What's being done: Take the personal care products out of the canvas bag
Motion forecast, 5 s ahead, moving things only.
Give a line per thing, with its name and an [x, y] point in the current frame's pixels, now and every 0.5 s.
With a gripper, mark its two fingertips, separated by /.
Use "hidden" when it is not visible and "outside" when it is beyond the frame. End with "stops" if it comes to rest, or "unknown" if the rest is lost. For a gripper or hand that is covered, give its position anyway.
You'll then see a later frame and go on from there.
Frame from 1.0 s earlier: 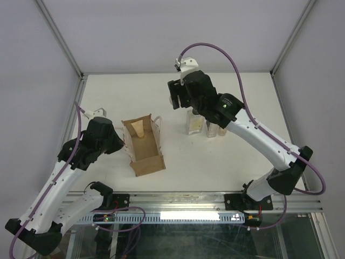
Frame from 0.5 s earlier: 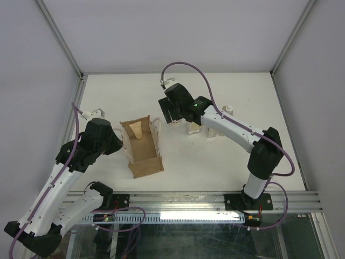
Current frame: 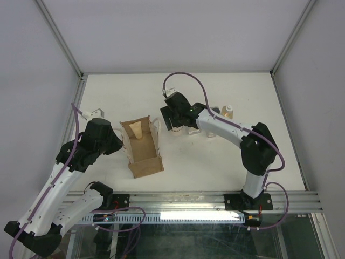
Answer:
robot's right gripper: [169, 124]/[182, 119] [171, 127]/[183, 122] [169, 127]/[184, 121] [160, 112]/[175, 104] [142, 132]/[145, 119] [142, 149]/[142, 133] [142, 147]/[142, 130] [140, 142]/[141, 125] [142, 139]/[141, 123] [141, 138]/[140, 122] [137, 138]/[136, 123]

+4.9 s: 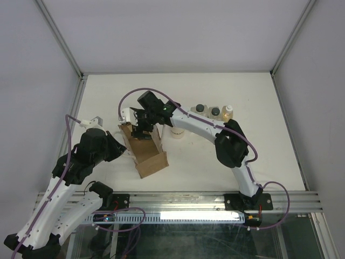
beige tube: [134, 132] hidden [132, 134] [133, 124] [150, 102] [181, 116] [186, 133] [184, 140] stops
robot's left gripper: [124, 148]/[125, 147] [124, 148]/[125, 147] [123, 149]/[124, 148] [123, 148]/[124, 148] [123, 148]/[124, 147] [123, 146]/[124, 145] [123, 144]/[124, 143] [119, 142]/[127, 139] [106, 128]/[127, 122] [103, 118]/[125, 112] [96, 94]/[120, 89]
robot's right gripper: [138, 139]/[136, 123] [134, 138]/[132, 127] [131, 132]/[131, 131] [132, 123]/[132, 123] [150, 98]/[150, 98] [190, 107]/[190, 107] [187, 132]/[187, 132] [183, 136]/[184, 136] [179, 141]/[189, 134] [186, 116]/[207, 107] [245, 78]/[274, 76]

